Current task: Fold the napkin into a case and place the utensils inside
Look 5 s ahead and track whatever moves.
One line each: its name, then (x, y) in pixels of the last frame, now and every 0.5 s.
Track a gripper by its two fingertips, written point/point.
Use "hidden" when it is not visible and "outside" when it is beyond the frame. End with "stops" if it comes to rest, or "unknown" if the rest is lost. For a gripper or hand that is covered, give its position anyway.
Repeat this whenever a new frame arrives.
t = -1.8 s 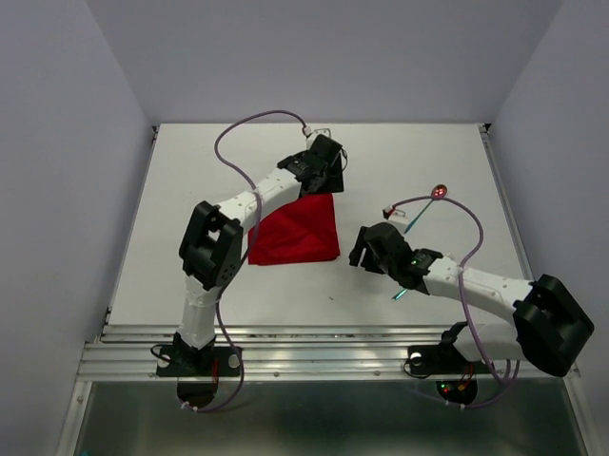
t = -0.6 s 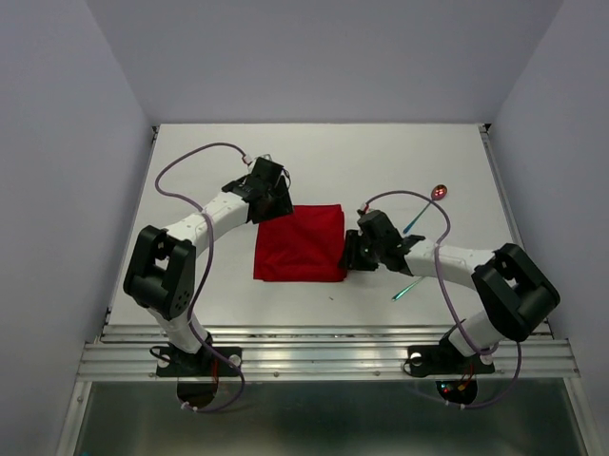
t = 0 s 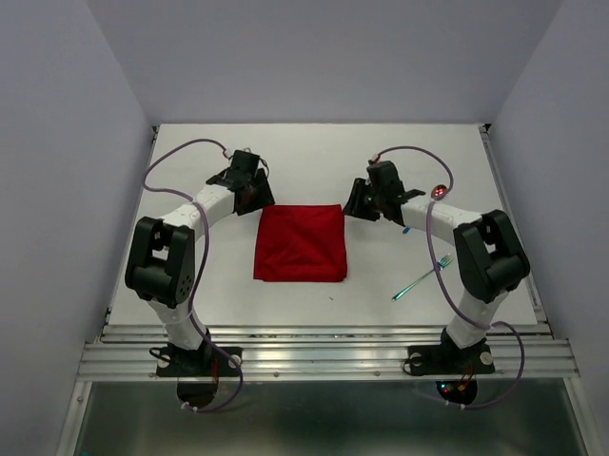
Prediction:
robot's left gripper: (254, 209)/(271, 203) (257, 206)/(270, 201) (263, 215)/(273, 210) (264, 215)/(273, 211) (264, 215)/(274, 210) (261, 212)/(269, 209) (261, 213)/(268, 210) (268, 201)/(277, 198) (266, 203)/(276, 199) (263, 204)/(275, 199) (276, 209)/(276, 209)
robot's right gripper: (342, 212)/(352, 214) (336, 211)/(343, 213) (335, 207)/(341, 209) (334, 203)/(339, 204) (336, 205)/(337, 205) (340, 206)/(340, 206) (343, 206)/(349, 207) (338, 215)/(346, 217) (341, 213)/(341, 213) (349, 212)/(349, 212) (348, 214)/(358, 216)

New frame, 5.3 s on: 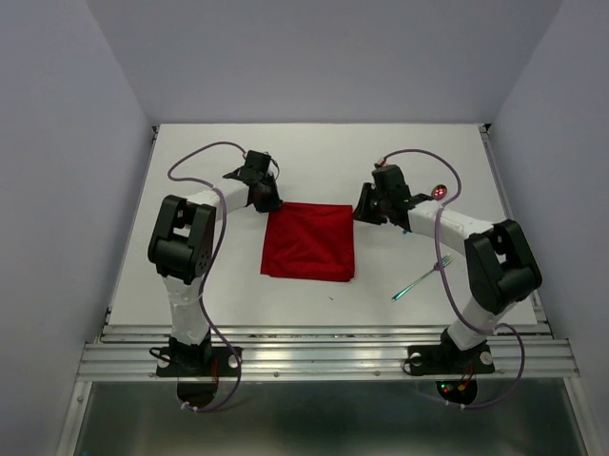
red cloth napkin: (310, 242) (309, 238) (309, 233) (316, 234) (316, 234) (316, 234) (318, 234) (322, 238) (324, 244) stops
robot's left gripper: (280, 208)/(280, 208) (283, 204)/(283, 204) (279, 210)/(279, 210) (262, 200)/(266, 198) (224, 204)/(228, 201) (208, 212)/(212, 209) (210, 219)/(214, 216) (213, 221)/(218, 217) (229, 229)/(250, 213) (263, 238)/(281, 221) (269, 240)/(281, 226)
robot's right gripper: (351, 218)/(356, 219) (342, 276)/(346, 277) (351, 265)/(353, 266) (362, 248)/(369, 249) (301, 208)/(320, 205) (268, 206)/(291, 200) (268, 212)/(288, 207) (278, 212)/(278, 212) (280, 224)/(280, 224) (277, 232)/(277, 232) (279, 233)/(279, 233)

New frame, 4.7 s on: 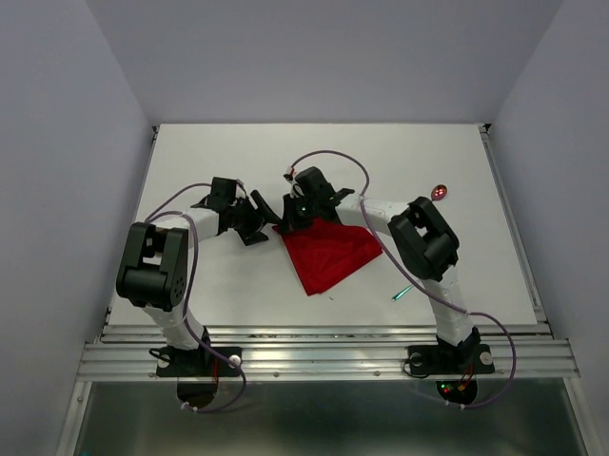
red cloth napkin: (326, 248) (325, 246) (323, 244) (321, 243) (320, 244) (319, 245) (317, 247) (317, 247) (318, 247) (313, 250) (311, 251)
robot's left gripper: (269, 236)/(283, 222) (264, 239)/(277, 224) (260, 237)/(275, 220) (239, 228)/(256, 210) (234, 225)/(251, 207) (234, 226)/(251, 208) (251, 239)/(267, 223) (261, 239)/(274, 228) (270, 234)/(270, 234) (264, 234)/(264, 234) (264, 240)/(264, 240)
robot's right gripper: (278, 233)/(278, 233) (279, 227)/(279, 227) (278, 220)/(279, 221) (292, 229)/(308, 226) (286, 278)/(302, 266) (296, 275)/(296, 275) (296, 280)/(296, 280) (298, 281)/(298, 281) (298, 281)/(298, 281) (284, 279)/(304, 267) (265, 260)/(287, 246)

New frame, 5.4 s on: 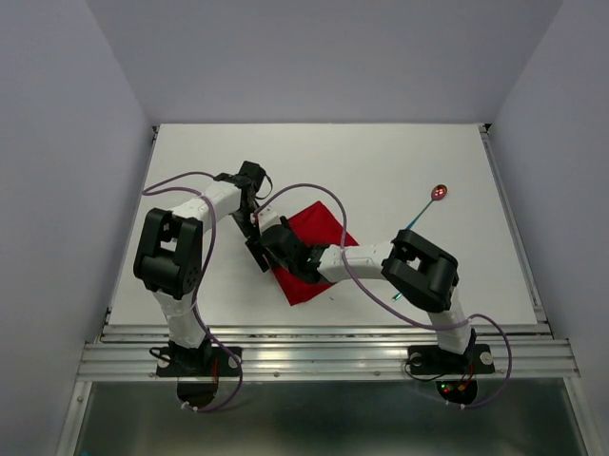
red cloth napkin: (311, 252) (314, 250) (313, 250) (317, 247) (321, 244) (323, 244) (326, 245) (328, 247) (330, 248) stops
robot's left gripper: (264, 241)/(264, 241) (264, 241)/(264, 241) (257, 244)/(276, 233) (252, 230)/(271, 217) (253, 239)/(270, 227) (259, 238)/(267, 233) (271, 239)/(276, 236) (279, 233)/(283, 231) (289, 230)/(291, 229) stops
robot's right gripper: (258, 251)/(278, 237) (270, 244)/(273, 243) (272, 244)/(272, 244) (275, 242)/(275, 242) (276, 239)/(276, 239) (279, 240)/(279, 240) (286, 242)/(286, 242) (291, 241)/(291, 241) (293, 240)/(293, 240) (294, 232)/(299, 244) (308, 226)/(323, 236)

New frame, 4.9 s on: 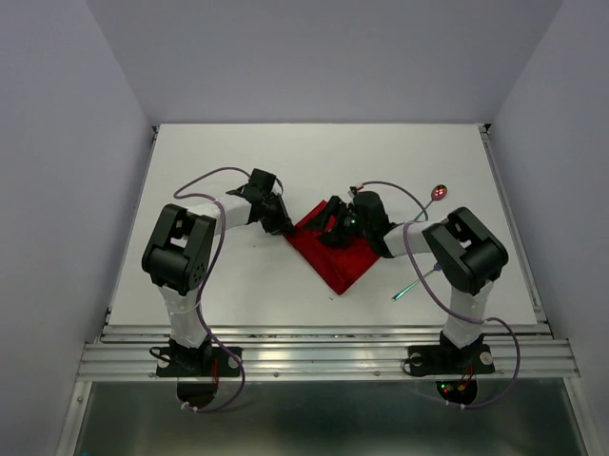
red cloth napkin: (333, 247) (333, 247) (333, 248) (332, 245) (330, 243) (329, 240) (330, 238) (333, 235) (336, 233) stops
robot's left gripper: (292, 232)/(294, 230) (292, 231)/(295, 229) (292, 231)/(295, 229) (292, 230)/(295, 229) (282, 229)/(295, 224) (278, 224)/(295, 219) (283, 221)/(296, 218) (291, 221)/(299, 220) (300, 219)/(305, 219) (306, 219)/(310, 218) (307, 219)/(311, 218)
robot's right gripper: (303, 227)/(315, 238) (317, 247)/(339, 250) (324, 274)/(338, 274) (332, 274)/(332, 274) (334, 264)/(334, 264) (336, 267)/(336, 267) (335, 260)/(335, 260) (337, 256)/(337, 256) (340, 255)/(340, 255) (345, 247)/(351, 251) (357, 216)/(377, 221)

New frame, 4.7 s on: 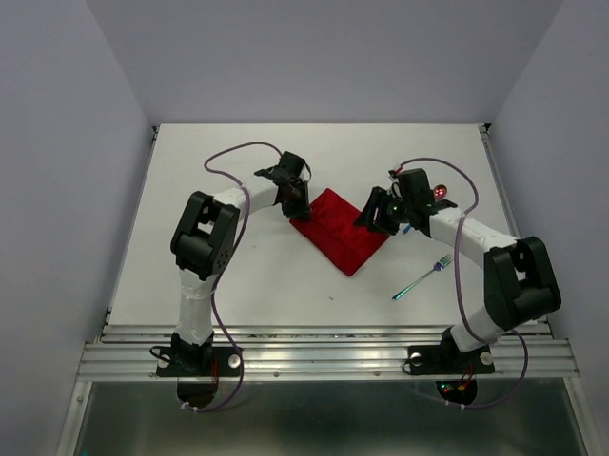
robot's left gripper: (306, 219)/(311, 218) (307, 218)/(311, 218) (308, 219)/(312, 218) (313, 219)/(317, 218) (317, 219)/(322, 218) (316, 216)/(325, 213) (315, 214)/(318, 213) (315, 213)/(315, 213) (315, 212)/(315, 212) stops
robot's right gripper: (353, 224)/(366, 229) (361, 223)/(377, 226) (370, 238)/(371, 238) (368, 248)/(369, 248) (366, 248)/(367, 249) (365, 249)/(366, 249) (364, 250)/(365, 250) stops

